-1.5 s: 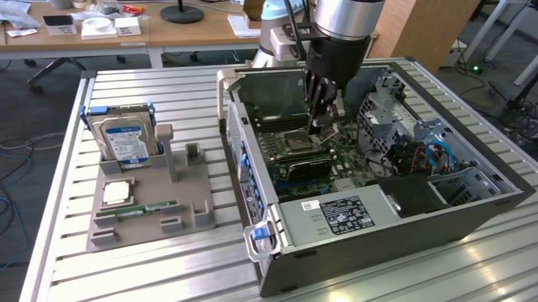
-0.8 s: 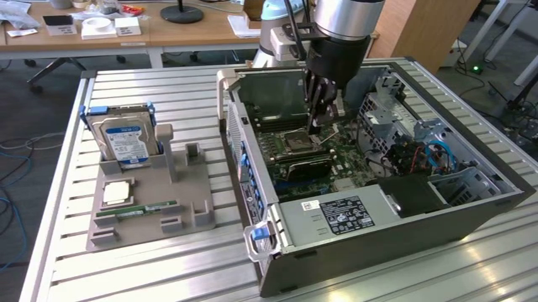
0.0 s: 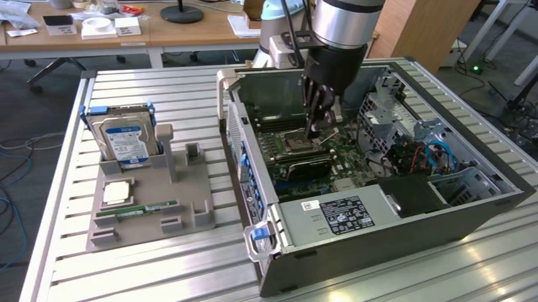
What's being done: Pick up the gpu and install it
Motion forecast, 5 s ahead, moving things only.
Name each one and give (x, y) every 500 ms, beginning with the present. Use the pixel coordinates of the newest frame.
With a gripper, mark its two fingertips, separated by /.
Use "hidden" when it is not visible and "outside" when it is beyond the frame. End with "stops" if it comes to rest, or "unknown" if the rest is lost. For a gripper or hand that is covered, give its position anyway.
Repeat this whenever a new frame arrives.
gripper: (309, 136)/(309, 136) (308, 139)/(308, 139) (307, 143)/(307, 143) (306, 144)/(307, 145) (306, 144)/(306, 145) (305, 144)/(305, 144) (303, 146)/(304, 146) (302, 148)/(302, 148) stops

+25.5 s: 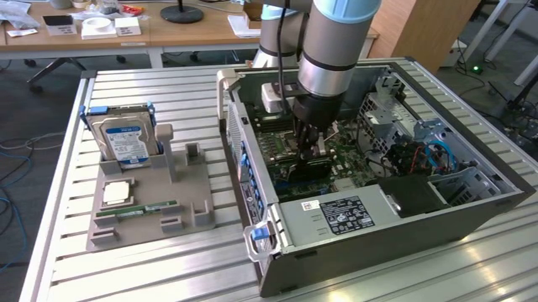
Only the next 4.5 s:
gripper: (299, 161)/(299, 161) (299, 161)/(299, 161) (299, 161)/(299, 161) (299, 161)/(299, 162) (299, 161)/(299, 161) (300, 159)/(300, 159) (301, 156)/(301, 156) (302, 151)/(302, 152) (304, 146)/(304, 146) (305, 142)/(305, 142)

